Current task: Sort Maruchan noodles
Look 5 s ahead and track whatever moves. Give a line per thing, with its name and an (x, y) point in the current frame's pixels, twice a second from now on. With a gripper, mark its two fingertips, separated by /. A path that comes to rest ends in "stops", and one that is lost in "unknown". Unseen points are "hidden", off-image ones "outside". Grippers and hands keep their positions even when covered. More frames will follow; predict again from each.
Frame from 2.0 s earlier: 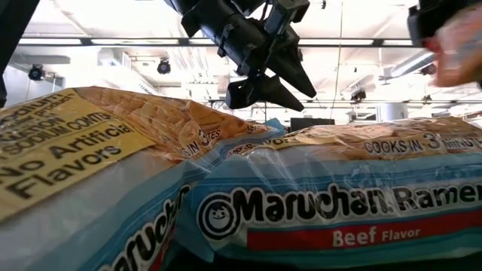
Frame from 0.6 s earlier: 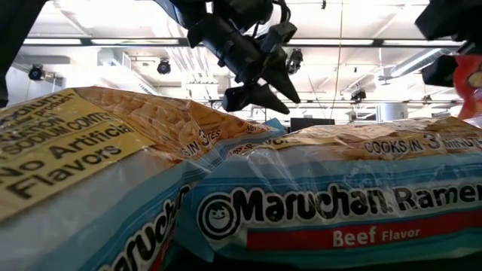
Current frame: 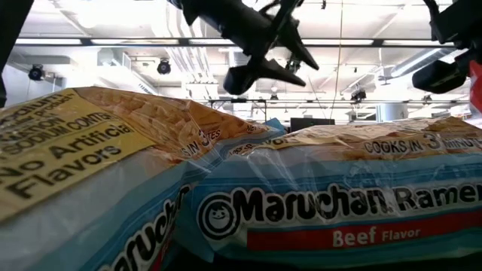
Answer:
light blue ramen packet: (105, 181) (105, 181) (105, 181) (105, 181) (105, 181) (105, 181) (105, 181) (133, 175) (185, 168) (230, 163) (230, 163)
red ramen packet: (480, 92) (478, 102) (476, 106) stops
robot's left gripper: (306, 81)/(317, 68) (308, 70)/(321, 56) (293, 87)/(306, 74) (266, 94)/(279, 81) (202, 77)/(218, 56) outside outside (9, 162)/(35, 136) (172, 168)/(190, 163) (184, 125)/(201, 116) (178, 116)/(192, 107)
robot's right gripper: outside outside outside/(477, 66) (374, 51)/(370, 57) (326, 67)/(325, 82) (308, 73)/(304, 94) (247, 94)/(248, 113) (244, 119)/(245, 135) (299, 135)/(294, 146) (300, 102)/(294, 113) (276, 118)/(276, 129)

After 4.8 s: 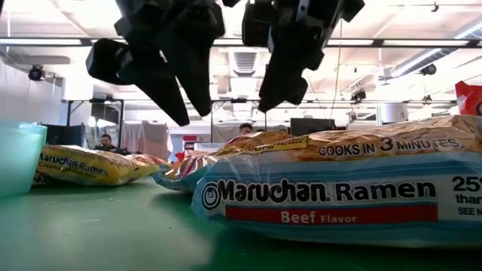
light blue ramen packet: (230, 163) (230, 163) (230, 163) (230, 164) (233, 166) (231, 163) (227, 161) (223, 161) (219, 160) (201, 126) (131, 47)
red-orange ramen packet: (209, 166) (209, 166) (209, 166) (209, 166) (209, 166) (209, 166) hidden hidden hidden (224, 166) (224, 166)
robot's left gripper: (183, 120)/(201, 110) (170, 124)/(177, 118) (169, 116)/(174, 103) (182, 139)/(187, 124) (193, 145)/(198, 128) (211, 151)/(222, 121) (234, 170)/(249, 137) (227, 170)/(239, 141) (219, 168)/(226, 152) (209, 125)/(211, 111) (113, 34)/(106, 12)
robot's right gripper: (266, 96)/(265, 107) (265, 122)/(269, 136) (251, 119)/(260, 133) (257, 113)/(270, 129) (268, 174)/(282, 185) (281, 191)/(289, 197) (278, 191)/(283, 193) (276, 175)/(280, 178) (293, 139)/(297, 144) (330, 122)/(333, 127) (363, 146)/(364, 150)

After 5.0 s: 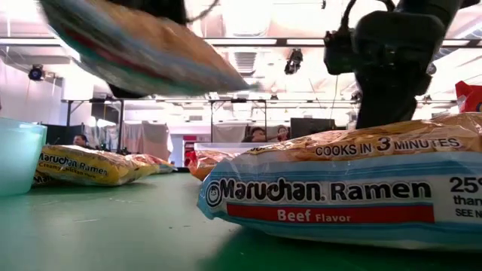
light blue ramen packet: (139, 47) (9, 52) (0, 70) (0, 89) (0, 106) (0, 113) (0, 119) (0, 124) stops
yellow creamy chicken ramen packet: (89, 166) (89, 166) (89, 166) (89, 166) (89, 166) (89, 166) (89, 166) (89, 166) (89, 166) (89, 166) (106, 166)
translucent teal bin: (15, 157) (15, 157) (11, 158) (7, 158) (4, 158) (6, 158) stops
robot's left gripper: (126, 39)/(120, 19) outside outside outside outside outside outside outside (69, 71)/(66, 59) (91, 113)/(96, 112) (59, 142)/(69, 142)
robot's right gripper: (361, 146)/(362, 150) (362, 130)/(362, 135) (343, 121)/(346, 127) (337, 120)/(341, 126) (336, 120)/(341, 126) (336, 119)/(341, 126) (337, 120)/(341, 126) (324, 117)/(329, 123) (275, 70)/(280, 80) (259, 79)/(264, 90) (208, 78)/(213, 89)

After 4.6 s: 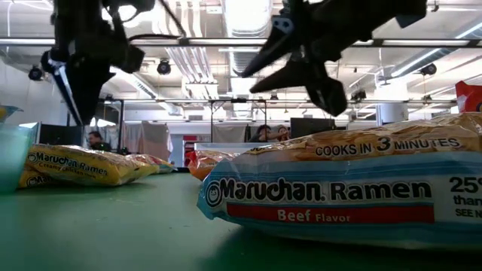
yellow creamy chicken ramen packet: (89, 166) (112, 166) (135, 166) (146, 166) (142, 166) (152, 166) (156, 166) (156, 165) (156, 166) (158, 164) (163, 161)
red-orange ramen packet: (224, 166) (226, 165) (228, 165) (229, 165) hidden (235, 165) (235, 165) (235, 165) (235, 165) (235, 165) hidden
robot's left gripper: (79, 123)/(84, 123) (68, 152)/(78, 151) (134, 152)/(143, 145) (131, 134)/(138, 127) (122, 137)/(130, 125) (121, 133)/(129, 113) (131, 134)/(139, 116) (148, 131)/(154, 116) (145, 156)/(154, 141) (146, 178)/(158, 162) (161, 178)/(170, 156)
robot's right gripper: (244, 76)/(250, 87) (192, 80)/(198, 91) (181, 128)/(190, 135) (156, 155)/(166, 163) (193, 182)/(203, 185) (207, 173)/(216, 176) (165, 134)/(175, 141) (175, 180)/(185, 186) (165, 147)/(175, 154) (183, 170)/(193, 175) (202, 187)/(212, 190)

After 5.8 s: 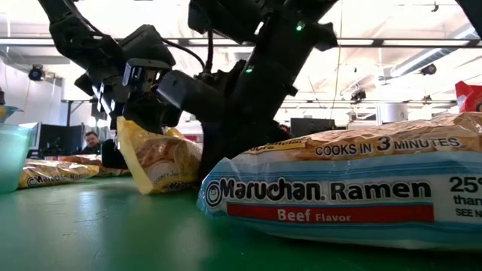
yellow creamy chicken ramen packet: (160, 158) (177, 128) (194, 98) (215, 81) (224, 84) (225, 109) (233, 125) (239, 134) (238, 140) (237, 146) (237, 147)
robot's left gripper: (159, 164)/(161, 159) (171, 139)/(171, 139) (192, 90)/(192, 90) (213, 74)/(213, 74) (219, 80)/(219, 80) (218, 111)/(218, 111) (230, 124)/(230, 124) (237, 131)/(237, 131) (237, 135)/(237, 134) (227, 137)/(228, 138) (234, 119)/(236, 118)
robot's right gripper: (210, 186)/(219, 188) (236, 120)/(243, 124) (280, 125)/(284, 126) (300, 113)/(303, 113) (266, 81)/(270, 85) (271, 95)/(275, 98) (261, 105)/(266, 109) (255, 132)/(260, 135) (245, 139)/(250, 142) (246, 142)/(251, 145) (265, 127)/(270, 129)

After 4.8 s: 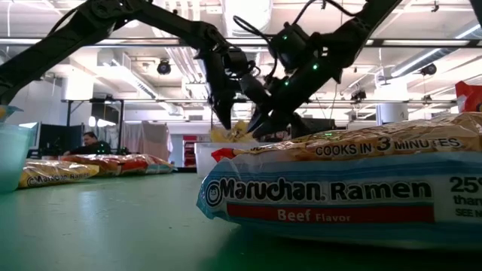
red ramen packet: (476, 106) (476, 106) (476, 106) (476, 106) (475, 107) (471, 111) (469, 113) stops
robot's left gripper: (228, 129)/(230, 129) (249, 100)/(250, 95) (266, 77)/(266, 67) (302, 68)/(302, 55) (335, 92)/(340, 78) (338, 97)/(346, 84) (339, 78)/(345, 64) (297, 91)/(303, 80) (293, 129)/(299, 117) (301, 125)/(308, 113) (322, 128)/(330, 115)
robot's right gripper: (248, 132)/(253, 135) (309, 128)/(314, 130) (395, 127)/(396, 128) (437, 125)/(436, 126) (466, 139)/(462, 139) (477, 165)/(474, 164) (447, 169)/(449, 169) (447, 175)/(449, 175) (389, 166)/(392, 168) (400, 145)/(404, 149) (434, 171)/(438, 172)

